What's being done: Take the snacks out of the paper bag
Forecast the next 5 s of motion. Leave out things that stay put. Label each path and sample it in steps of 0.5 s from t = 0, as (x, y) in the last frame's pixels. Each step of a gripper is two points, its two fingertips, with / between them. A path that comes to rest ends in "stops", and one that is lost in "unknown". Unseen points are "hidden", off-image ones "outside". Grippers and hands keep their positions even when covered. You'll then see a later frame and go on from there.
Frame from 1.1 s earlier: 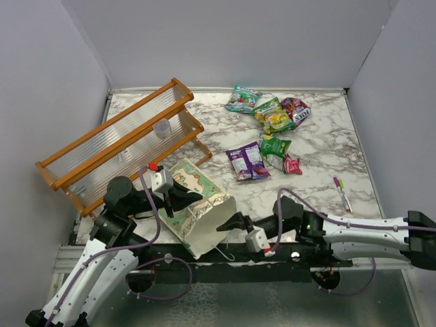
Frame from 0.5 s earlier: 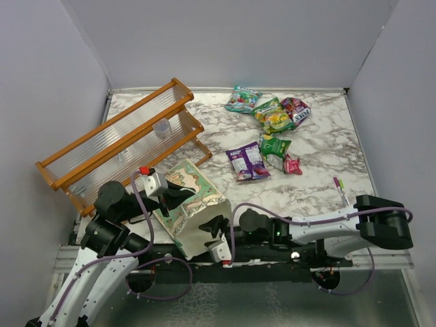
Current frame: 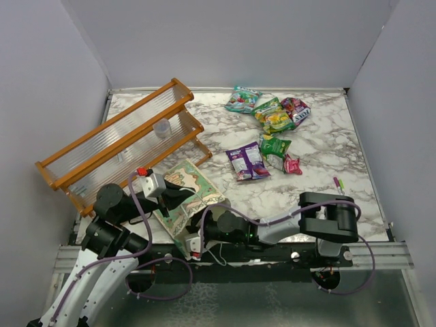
green patterned paper bag: (191, 208) (187, 206) (181, 205) (179, 205) (193, 203) (199, 204) (188, 201) (188, 199) (193, 197) stops
robot's left gripper: (196, 191)/(196, 191) (195, 193)/(195, 193) (198, 194)/(198, 194) (198, 194)/(198, 194) (197, 192)/(197, 192) (199, 191)/(199, 191) (201, 192)/(201, 192) (200, 193)/(200, 193) (199, 186)/(199, 186) (199, 182)/(199, 182) (195, 173)/(195, 173)
robot's right gripper: (185, 227)/(183, 212) (174, 220)/(174, 204) (167, 223)/(165, 206) (162, 213)/(161, 208) (175, 208)/(175, 207) (187, 221)/(187, 212) (177, 223)/(177, 205) (168, 208)/(168, 206) (186, 210)/(186, 209) (199, 209)/(199, 208) (221, 211)/(221, 209)

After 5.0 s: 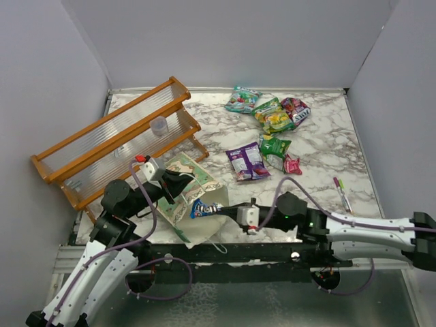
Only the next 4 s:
green patterned paper bag: (191, 199) (191, 198) (192, 199) (208, 190) (228, 178) (217, 174) (206, 176) stops
blue candy packet: (206, 209) (228, 190) (259, 140) (258, 148) (256, 152) (256, 157) stops
robot's left gripper: (195, 174)/(195, 174) (193, 165)/(193, 165) (194, 161)/(194, 161) (207, 138)/(207, 138) (199, 142)/(199, 142) (171, 153)/(181, 155) (153, 148)/(166, 149) (114, 125)/(146, 129) (82, 101)/(121, 108)
robot's right gripper: (220, 211)/(220, 209) (244, 175)/(245, 174) (263, 150)/(264, 149) (263, 161)/(264, 160) (264, 158)/(265, 158) (259, 156)/(274, 153) (262, 142)/(286, 139) (273, 120)/(299, 116) (335, 113)/(366, 101)

